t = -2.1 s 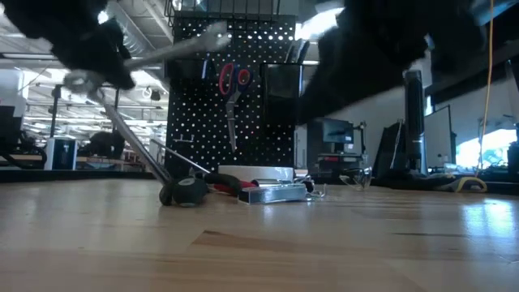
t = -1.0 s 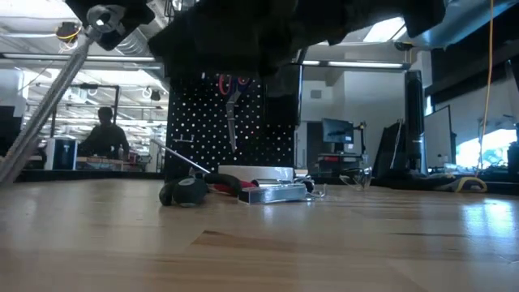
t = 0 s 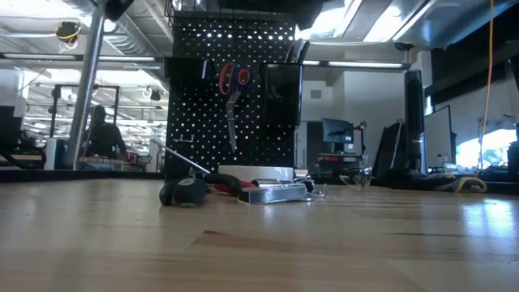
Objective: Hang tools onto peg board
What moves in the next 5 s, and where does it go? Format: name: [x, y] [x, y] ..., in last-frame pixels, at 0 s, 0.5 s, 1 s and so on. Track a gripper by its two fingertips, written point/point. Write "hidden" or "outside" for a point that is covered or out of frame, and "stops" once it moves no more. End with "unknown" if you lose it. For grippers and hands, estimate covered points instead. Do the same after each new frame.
chrome ratchet wrench: [88, 78] [118, 4] [162, 6] [187, 6] hidden hidden hidden hidden hidden [120, 6] [127, 21]
robot's right gripper: outside/[216, 6] outside/[186, 8] outside outside outside [184, 17]/[184, 18] outside outside outside outside outside

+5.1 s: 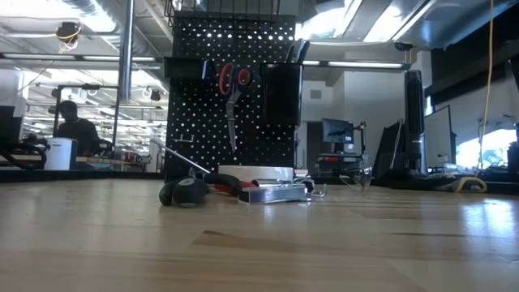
chrome ratchet wrench: [128, 24] [202, 44] [388, 144] [404, 178] [397, 200] stops
robot's right gripper: outside outside [335, 112]/[335, 112] [335, 160]/[333, 159] [336, 75]/[330, 80] outside outside outside outside outside outside

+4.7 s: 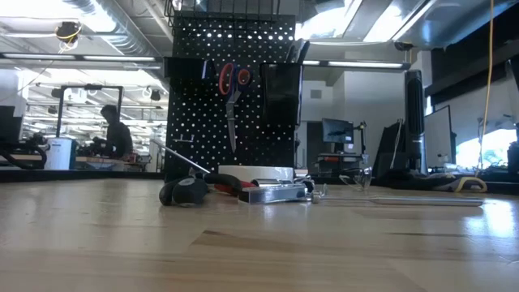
chrome ratchet wrench: [397, 200] [397, 200] [397, 200] [397, 200] [397, 200] [397, 200] [397, 200] [397, 200] [397, 200] [395, 200] [386, 203]
small silver open-end wrench: hidden [300, 10] [292, 24] [287, 45] hidden hidden hidden hidden hidden hidden hidden
robot's right gripper: outside outside [288, 5]/[289, 6] [281, 31]/[283, 31] [281, 37]/[283, 38] [277, 21]/[290, 24] outside [388, 67]/[371, 70] [404, 183]/[383, 173] [406, 209]/[396, 203] [397, 218]/[395, 217]

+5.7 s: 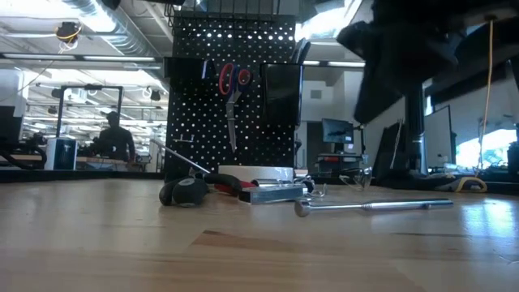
chrome ratchet wrench: [373, 206] [379, 207] [385, 208] [389, 208] [375, 168] [326, 176] [299, 200] [299, 200] [299, 200] [289, 198] [284, 197]
robot's left gripper: outside [186, 3]/outside [186, 5]/[186, 1] [186, 9]/[186, 5] [186, 9]/[186, 5] [186, 8]/[186, 5] [191, 26]/[193, 22] [276, 74]/[278, 69] [284, 154]/[286, 154] [258, 192]/[261, 193] [246, 200]/[248, 201]
robot's right gripper: [363, 122]/[363, 122] [375, 157]/[362, 155] [357, 224]/[341, 218] [348, 234]/[346, 233] [343, 167]/[343, 167] [320, 41]/[320, 41] [345, 70]/[343, 73] [403, 152]/[397, 153] [439, 164]/[429, 163] [436, 164]/[427, 163] [433, 160]/[423, 159]

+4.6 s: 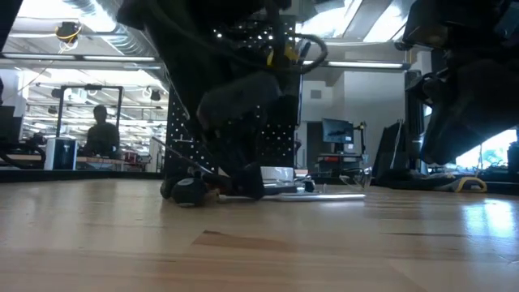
chrome ratchet wrench: [287, 197] [284, 197] [288, 189] [298, 168] [310, 103] [319, 42] [320, 22] [320, 20] [320, 21] [315, 26] [308, 29]
black-handled pliers: [197, 189] [193, 188] [192, 188] [189, 187] [183, 187] stops
robot's left gripper: [252, 194]/[255, 195] [245, 203]/[249, 205] [248, 204]/[248, 205] [248, 183]/[248, 183] [258, 108]/[258, 108] [245, 56]/[245, 56] [240, 36]/[240, 36] [240, 36]/[240, 36] [240, 36]/[240, 36] [244, 31]/[241, 36] outside/[208, 8]
robot's right gripper: [436, 163]/[426, 162] [432, 159]/[423, 159] [432, 158]/[422, 158] [445, 154]/[434, 154] [484, 17]/[466, 29] outside outside/[399, 0] [329, 2]/[326, 56] [329, 5]/[325, 47] [324, 30]/[323, 38] [332, 30]/[331, 39]

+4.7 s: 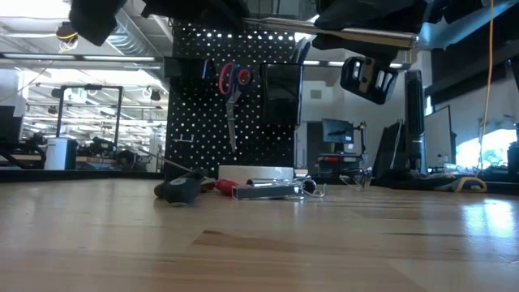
chrome ratchet wrench: [312, 28] [304, 29] [297, 31] [290, 32] [287, 31] [283, 35] [280, 43] [278, 48] [292, 31] [311, 5] hidden
robot's left gripper: [244, 14]/[239, 25] [180, 3]/[178, 14] [145, 35]/[149, 33] [201, 44]/[200, 37] outside outside outside [275, 17]/[275, 17] outside outside [241, 5]/[241, 5]
robot's right gripper: [322, 29]/[322, 37] [328, 15]/[327, 22] [306, 44]/[306, 47] [299, 52]/[299, 55] [284, 33]/[284, 36] [276, 51]/[276, 53] [275, 58]/[275, 59] [275, 55]/[275, 57] [280, 28]/[280, 30] outside [292, 21]/[293, 22]

